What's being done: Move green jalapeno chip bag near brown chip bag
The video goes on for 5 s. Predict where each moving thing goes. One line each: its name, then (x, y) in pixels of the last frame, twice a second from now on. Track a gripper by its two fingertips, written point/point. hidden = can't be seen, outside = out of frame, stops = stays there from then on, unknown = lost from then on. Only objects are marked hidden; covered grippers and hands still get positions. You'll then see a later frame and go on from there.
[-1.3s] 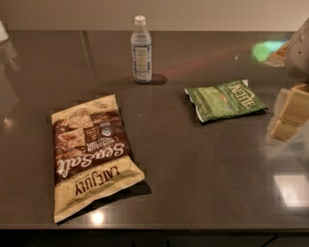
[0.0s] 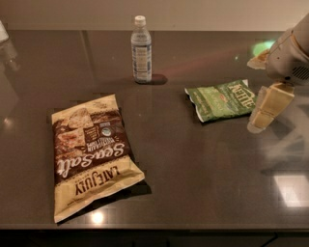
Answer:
green jalapeno chip bag: (225, 100) (225, 100) (225, 100) (225, 100) (225, 101) (224, 101) (224, 100) (218, 97) (214, 98) (206, 103) (194, 110)
robot gripper: (253, 130)/(249, 65) (245, 124)/(243, 69) (238, 121)/(237, 73) (233, 121)/(232, 77) (229, 121)/(228, 79) (224, 119)/(224, 84) (222, 115)/(220, 90) (219, 104)/(217, 92) (214, 100)/(212, 94) (206, 104)/(203, 98) (195, 110)/(192, 103)

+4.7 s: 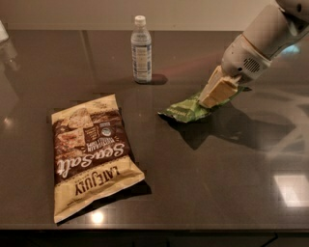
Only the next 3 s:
green jalapeno chip bag: (203, 104) (190, 113) (179, 120) (176, 124) (174, 128) (175, 133) (176, 138)
robot gripper: (203, 106)/(200, 99) (191, 111)/(189, 105) (181, 117)/(178, 110) (178, 121)/(175, 114) (176, 124)/(173, 118) (179, 133)/(173, 108) (181, 142)/(173, 98)

